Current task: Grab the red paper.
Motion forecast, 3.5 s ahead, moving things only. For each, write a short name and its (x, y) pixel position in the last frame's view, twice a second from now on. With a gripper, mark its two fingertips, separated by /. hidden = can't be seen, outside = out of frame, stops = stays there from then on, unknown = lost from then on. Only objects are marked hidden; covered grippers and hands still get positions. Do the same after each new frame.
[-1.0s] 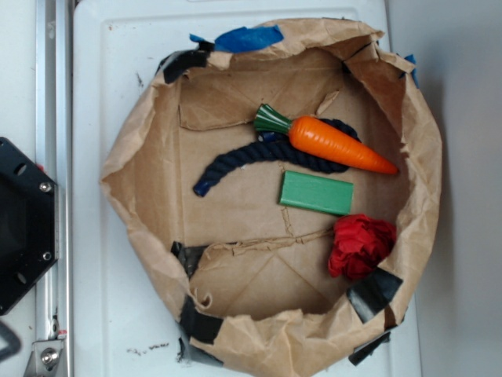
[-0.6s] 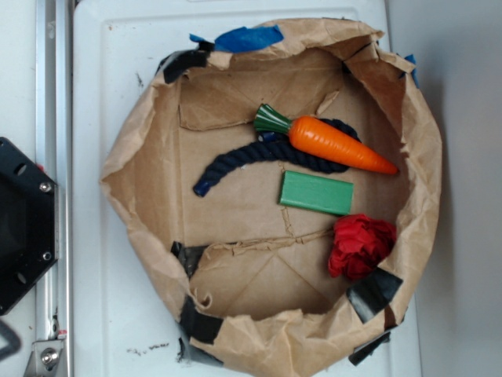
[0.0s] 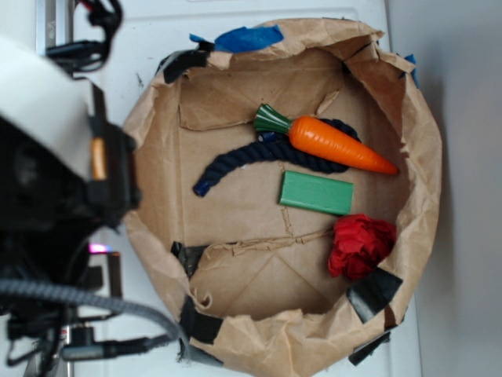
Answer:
black robot gripper: (51, 192)/(129, 192) (169, 193)/(243, 193) (235, 180)/(307, 182) (280, 175)/(350, 178) (306, 187)/(372, 191) (328, 213)/(392, 217) (339, 234)/(400, 238) (339, 235)/(392, 239)

